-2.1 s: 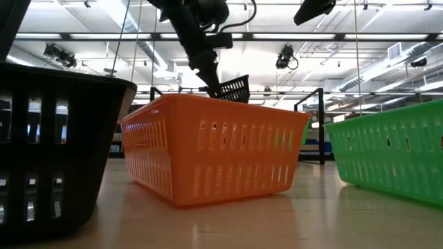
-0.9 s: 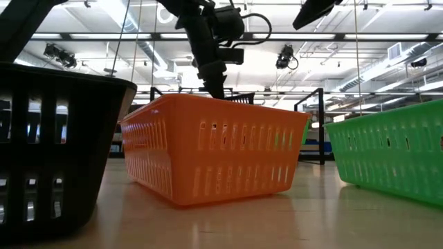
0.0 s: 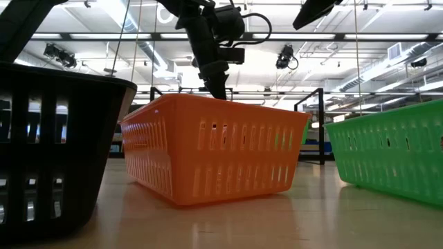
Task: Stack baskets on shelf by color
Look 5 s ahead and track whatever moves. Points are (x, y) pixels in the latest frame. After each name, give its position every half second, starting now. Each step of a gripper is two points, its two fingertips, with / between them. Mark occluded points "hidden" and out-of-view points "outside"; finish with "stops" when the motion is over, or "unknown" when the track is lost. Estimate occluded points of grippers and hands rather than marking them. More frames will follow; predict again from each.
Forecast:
robot's left gripper: (224, 107)/(225, 107) (230, 116)/(230, 117) (229, 104)/(229, 105) (224, 96)/(224, 95) (216, 55)/(216, 55) (187, 53)/(188, 50) (178, 22)/(177, 17) (162, 27)/(161, 22) (147, 33)/(146, 28) (141, 34)/(140, 28) (142, 35)/(141, 29)
robot's right gripper: (294, 27)/(293, 29) (294, 27)/(293, 29) (294, 27)/(293, 29) (299, 35)/(298, 38) (312, 51)/(310, 56) (325, 52)/(319, 59) (319, 54)/(313, 64) (275, 50)/(257, 67) (288, 45)/(254, 66) (297, 87)/(259, 96) (290, 104)/(258, 109)

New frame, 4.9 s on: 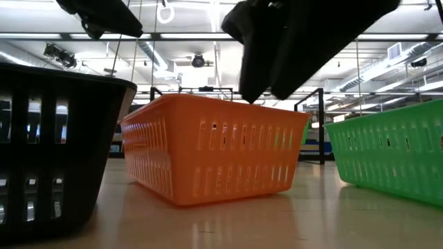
orange plastic basket: (212, 147) (204, 148) (199, 140) (191, 120) (178, 71) (183, 80) (189, 89) (190, 101) (190, 114) (190, 126) (190, 129)
robot's left gripper: (142, 34)/(141, 29) (140, 30)/(138, 23) (133, 24)/(132, 18) (131, 21)/(130, 16) (125, 11)/(124, 7) (117, 3)/outside (116, 1)/outside outside outside outside (110, 1)/outside
robot's right gripper: (282, 97)/(250, 103) (277, 144)/(254, 141) (246, 145)/(244, 144) (211, 120)/(211, 120) (185, 62)/(185, 62) (189, 69)/(190, 69) (193, 86)/(193, 86) (192, 98)/(192, 98) (192, 100)/(194, 100) (188, 98)/(190, 98) (214, 102)/(212, 102)

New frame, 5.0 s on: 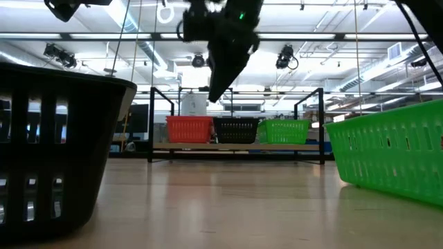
green plastic basket: (405, 152) (405, 152) (405, 152) (405, 152) (405, 152) (382, 147) (360, 142) (331, 126) (295, 94) (274, 81) (277, 97)
robot's left gripper: (110, 1)/outside (101, 4)/outside (96, 3)/outside (96, 3)/outside (94, 8)/(91, 2) (99, 12)/(96, 8) (100, 10)/(98, 6) outside (94, 4)/(92, 0) outside (154, 44)/(154, 44)
robot's right gripper: (214, 102)/(212, 102) (294, 87)/(287, 91) (367, 26)/(349, 41) outside outside outside outside (330, 94)/(330, 94) (283, 57)/(283, 57) (287, 79)/(287, 79) (290, 100)/(290, 100)

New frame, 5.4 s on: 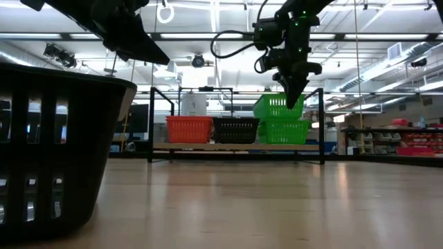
green plastic basket: (279, 109) (280, 113) (281, 117) (283, 121) (284, 128) stops
robot's left gripper: (168, 62)/(168, 61) (168, 62)/(168, 61) (168, 62)/(168, 61) (168, 62)/(168, 61) (168, 62)/(168, 61) (168, 62)/(168, 61) (175, 49)/(174, 48) (175, 43)/(174, 41) (178, 38)/(177, 36) (182, 35)/(180, 32) (177, 40)/(175, 37)
robot's right gripper: (290, 108)/(290, 108) (288, 108)/(288, 108) (288, 108)/(288, 108) (289, 108)/(286, 108) (288, 105)/(285, 107) (327, 92)/(326, 97) (334, 78)/(334, 83) (387, 53)/(393, 59) outside outside outside

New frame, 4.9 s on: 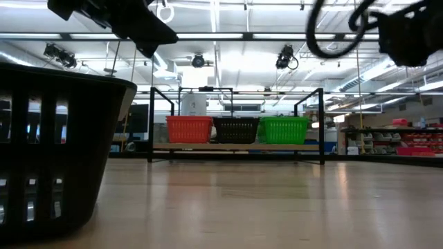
orange plastic basket: hidden hidden (295, 83) (253, 77) (230, 82) (238, 86) (246, 86) (242, 109) (238, 133) (235, 150) (234, 150)
robot's left gripper: (177, 40)/(175, 37) (171, 36)/(169, 33) (164, 37)/(163, 35) (165, 39)/(165, 38) (163, 47)/(163, 46) (173, 40)/(175, 37) (186, 45)/(189, 40) (187, 53)/(191, 48) (188, 52)/(192, 44) (214, 73)/(223, 59) (236, 123)/(252, 119)
robot's right gripper: outside outside (337, 105)/(337, 105) (251, 81)/(251, 81) (211, 79)/(211, 79) (241, 87)/(241, 87) (254, 82)/(254, 83) (243, 102)/(242, 103) (246, 116)/(240, 121) (351, 70)/(339, 79) (375, 51)/(368, 58)

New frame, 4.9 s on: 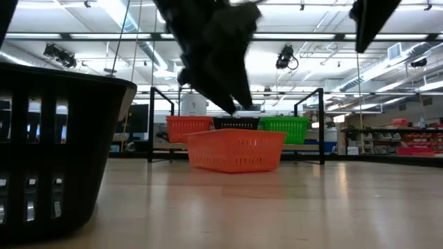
orange plastic basket: (235, 150) (233, 150) (226, 151) (237, 98) (216, 57) (205, 78) (195, 99) (195, 100) (193, 109) (192, 115) (194, 111)
robot's left gripper: (234, 113)/(249, 106) (236, 133)/(251, 131) (231, 163)/(236, 167) (236, 113)/(236, 113) (211, 64)/(211, 64) (189, 87)/(189, 87) (192, 101)/(192, 101) (192, 102)/(192, 102) (188, 109)/(188, 109) (188, 121)/(188, 121) (192, 117)/(191, 117)
robot's right gripper: (364, 46)/(358, 55) (395, 74)/(385, 77) (368, 71)/(363, 72) (348, 65)/(347, 64) (357, 58)/(354, 58) (320, 44)/(325, 39) (301, 53)/(310, 47) (290, 60)/(301, 53) (290, 63)/(300, 56) (290, 65)/(300, 59) (289, 65)/(300, 59)

